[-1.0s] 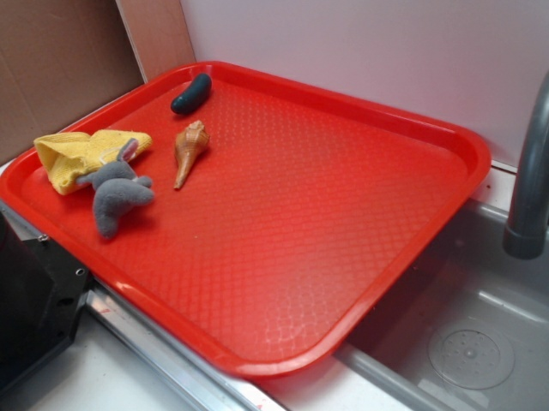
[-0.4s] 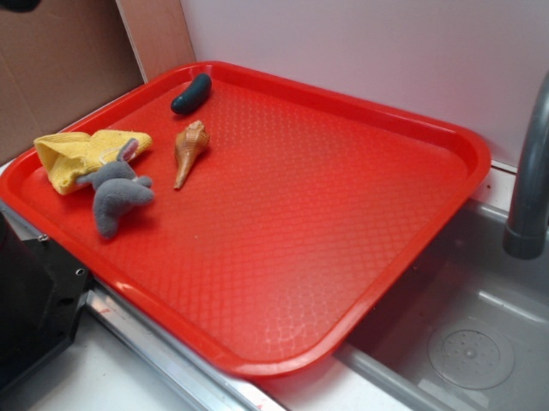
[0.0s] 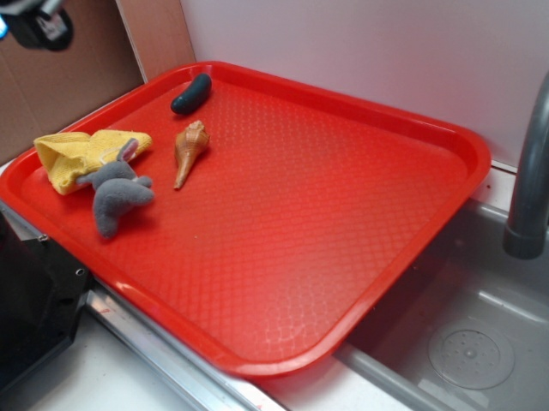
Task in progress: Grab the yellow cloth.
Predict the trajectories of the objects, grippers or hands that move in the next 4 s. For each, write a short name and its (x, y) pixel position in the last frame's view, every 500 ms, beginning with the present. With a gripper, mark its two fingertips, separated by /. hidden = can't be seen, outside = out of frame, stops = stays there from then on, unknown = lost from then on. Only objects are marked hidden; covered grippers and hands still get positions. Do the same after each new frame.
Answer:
yellow cloth: (88, 158) (88, 158) (88, 158) (88, 159) (91, 164) (96, 157) (104, 147) (124, 107) (125, 30)
robot's right gripper: (7, 33)/(57, 41) (84, 105)/(142, 101) (89, 143)/(150, 126) (92, 169)/(151, 146) (105, 183)/(155, 159) (116, 174)/(149, 157) (133, 164)/(153, 158) (135, 109)/(150, 111) (131, 43)/(139, 49)

